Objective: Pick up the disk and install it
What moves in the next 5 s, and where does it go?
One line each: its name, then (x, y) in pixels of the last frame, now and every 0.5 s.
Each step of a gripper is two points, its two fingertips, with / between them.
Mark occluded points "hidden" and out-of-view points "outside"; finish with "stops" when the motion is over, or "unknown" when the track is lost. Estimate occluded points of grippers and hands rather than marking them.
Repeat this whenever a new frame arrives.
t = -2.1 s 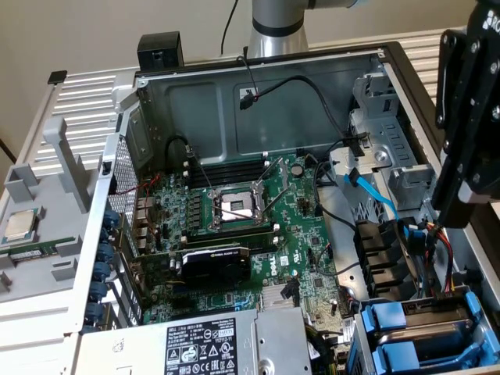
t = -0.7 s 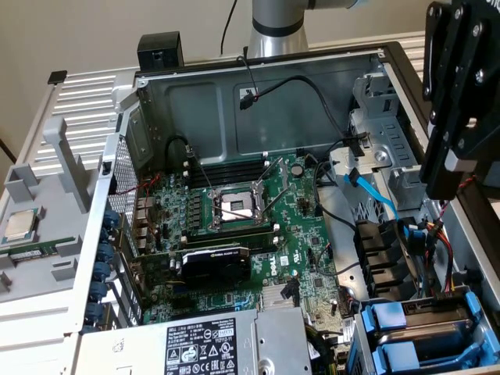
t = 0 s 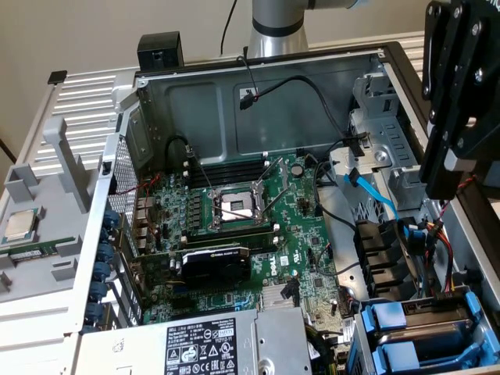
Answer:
black Robotiq gripper: (441, 197)/(428, 181) (442, 199)/(427, 179) (442, 203)/(426, 180) (439, 210)/(425, 186) (437, 218)/(423, 194) (434, 221)/(421, 198) (431, 217)/(418, 194) (428, 218)/(415, 196) (425, 226)/(412, 204) (423, 232)/(410, 210) (420, 238)/(409, 215)

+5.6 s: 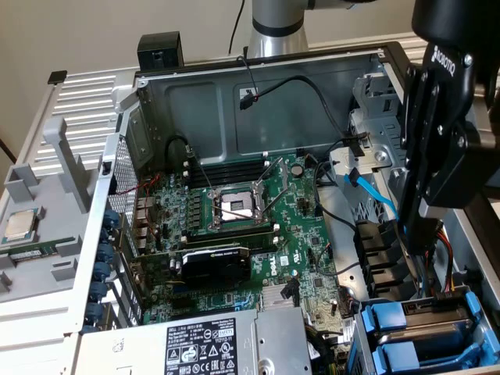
black Robotiq gripper: (418, 245)/(407, 222) (416, 248)/(406, 224) (415, 250)/(404, 227) (414, 251)/(404, 228) (414, 252)/(404, 229) (413, 250)/(405, 232) (412, 248)/(406, 235) stops

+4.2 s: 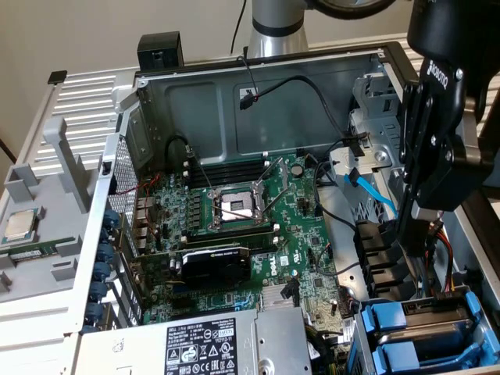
black Robotiq gripper: (412, 246)/(408, 239) (412, 246)/(408, 239) (413, 248)/(409, 240) (415, 251)/(411, 244) (417, 255)/(413, 247) (420, 259)/(415, 250) stops

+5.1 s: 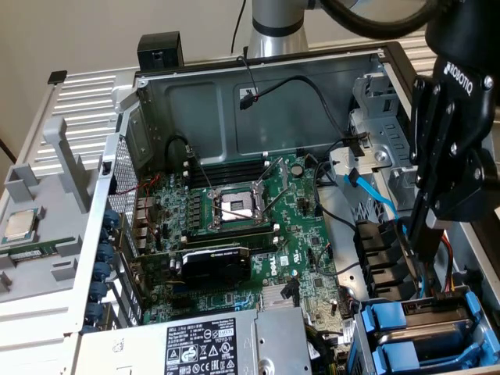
black SATA cable connector: (423, 250) (422, 249) (422, 250) (421, 250) (422, 260) (424, 270) (425, 279) (424, 285) (423, 288) (424, 292) (424, 293)
black Robotiq gripper: (422, 260)/(416, 252) (421, 259)/(416, 250) (421, 259)/(416, 250) (420, 259)/(416, 251) (422, 268)/(416, 260) (424, 278)/(418, 269) (425, 286)/(419, 278) (424, 293)/(418, 284) (423, 296)/(418, 287) (424, 299)/(419, 290) (424, 300)/(419, 291)

